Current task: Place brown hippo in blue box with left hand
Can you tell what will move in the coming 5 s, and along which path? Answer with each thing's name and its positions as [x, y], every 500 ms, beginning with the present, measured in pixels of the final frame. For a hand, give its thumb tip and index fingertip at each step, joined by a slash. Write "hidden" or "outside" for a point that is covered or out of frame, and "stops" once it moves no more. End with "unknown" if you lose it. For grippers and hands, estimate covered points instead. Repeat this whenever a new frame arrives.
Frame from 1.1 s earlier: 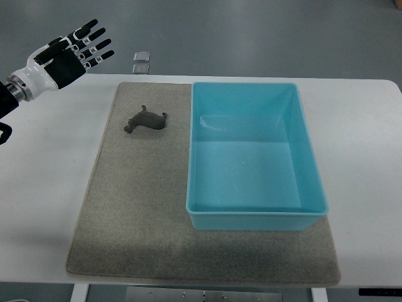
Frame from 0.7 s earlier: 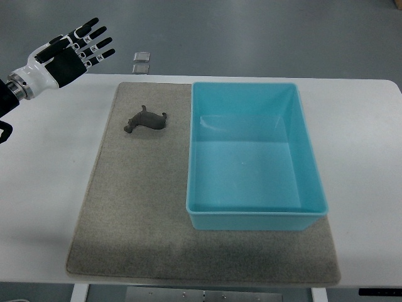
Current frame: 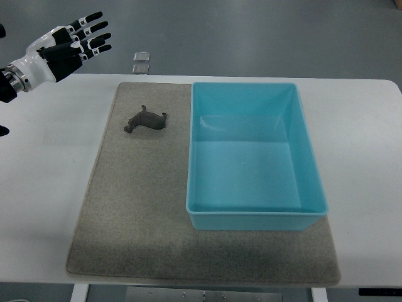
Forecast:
brown toy hippo: [146, 120] [146, 120] [146, 120] [146, 120] [146, 120] [146, 120] [147, 120] [148, 117] [150, 100] [161, 66] [208, 84]
black and white robot hand: [104, 41]/[101, 14] [118, 82]/[117, 40] [118, 118]/[133, 74] [135, 127]/[155, 86] [145, 134]/[166, 99] [147, 131]/[164, 109] [149, 127]/[161, 114] [151, 123]/[162, 110] [153, 107]/[164, 94] [163, 74]/[176, 59] [208, 92]/[225, 78]

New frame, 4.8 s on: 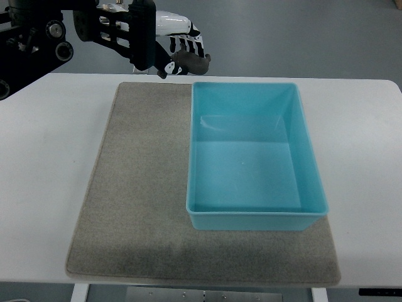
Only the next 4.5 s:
brown toy hippo: [185, 63] [242, 114] [240, 138] [238, 150] stops
black and white robot hand: [187, 72]/[202, 57] [240, 121]/[257, 109] [236, 141]/[259, 127] [241, 138]/[271, 101] [236, 94]/[252, 45] [192, 29]/[192, 4] [132, 28]/[134, 12] [117, 41]/[122, 30] [114, 44]/[119, 35] [110, 45]/[116, 36]

